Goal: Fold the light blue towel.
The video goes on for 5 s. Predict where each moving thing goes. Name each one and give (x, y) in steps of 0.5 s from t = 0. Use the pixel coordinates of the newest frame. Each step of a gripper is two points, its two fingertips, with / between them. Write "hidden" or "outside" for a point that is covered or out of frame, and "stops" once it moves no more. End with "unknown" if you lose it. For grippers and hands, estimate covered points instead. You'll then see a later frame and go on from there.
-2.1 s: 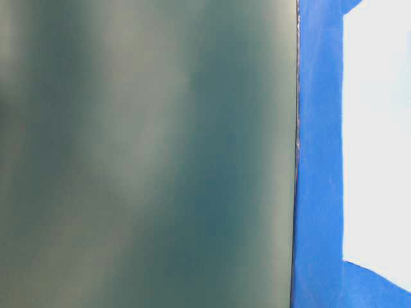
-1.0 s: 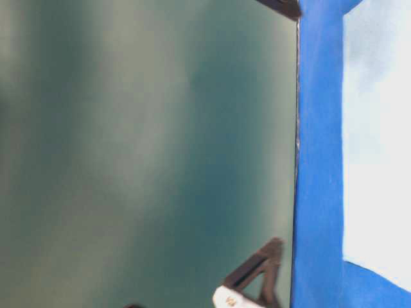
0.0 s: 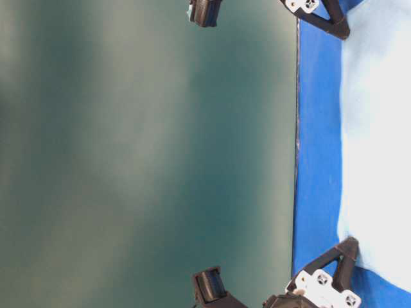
light blue towel: (381, 138) (372, 136) (367, 136) (382, 140) (398, 145) (406, 149) (406, 149) (406, 147) (406, 145) (406, 142) (389, 146)
left gripper: (353, 239)/(355, 242) (323, 231)/(326, 234) (314, 234)/(317, 238) (354, 261)/(356, 264) (394, 287)/(396, 290) outside (410, 288)/(410, 291) (410, 278)/(410, 281) (410, 271)/(410, 274) (410, 264)/(410, 267) (371, 261)/(373, 265)
right gripper: (345, 37)/(347, 33) (324, 25)/(326, 22) (313, 28)/(315, 24) outside outside outside outside outside outside outside outside

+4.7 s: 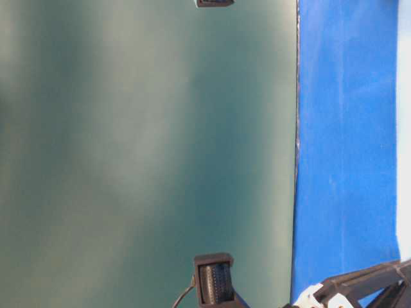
light blue towel: (407, 141) (379, 148) (354, 154) (340, 148) (335, 120) (332, 79) (331, 28) (339, 26) (353, 59) (367, 92) (373, 112)
left gripper: (410, 261)/(410, 264) (348, 261)/(350, 265) (293, 261)/(297, 267) (275, 252)/(279, 258) (271, 142)/(277, 148) (272, 50)/(278, 55) outside outside outside (410, 166)/(410, 173) (404, 206)/(410, 218)
right gripper: outside outside outside outside (237, 62)/(240, 60) (226, 92)/(229, 89) outside outside outside (300, 135)/(302, 132) (290, 125)/(293, 121)

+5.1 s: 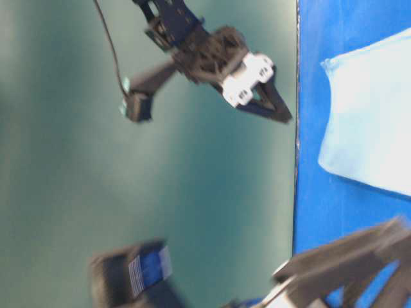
light blue towel: (374, 114) (374, 114) (374, 114) (374, 114) (374, 114) (374, 114) (375, 114) (376, 113) (378, 112) (379, 110) (399, 112)
left gripper: (401, 221)/(410, 234) (263, 243)/(273, 255) (231, 264)/(241, 277) (274, 220)/(280, 231) (316, 177)/(319, 185) (336, 160)/(337, 167) (340, 164)/(342, 167) (347, 170)/(350, 174) (354, 176)/(358, 180) (362, 182)/(367, 186) (410, 209)/(410, 215)
right gripper: (286, 121)/(290, 117) (240, 47)/(245, 43) (231, 1)/(234, 0) (275, 29)/(278, 27) (320, 58)/(323, 53) (339, 71)/(342, 66) (341, 74)/(344, 70) (343, 63)/(346, 59) (346, 52)/(349, 49) (348, 42)/(352, 38) (408, 13)/(410, 10)

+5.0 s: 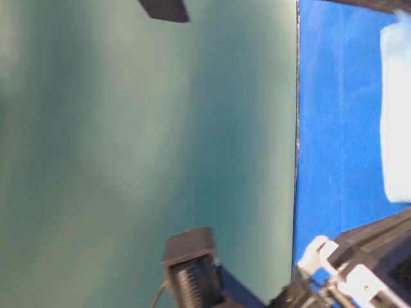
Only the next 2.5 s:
left gripper: (410, 209)/(410, 215) (410, 216)/(410, 225) (375, 213)/(403, 231) outside outside outside
right gripper: (408, 13)/(410, 10) (410, 14)/(410, 9) (375, 10)/(393, 3) outside outside outside

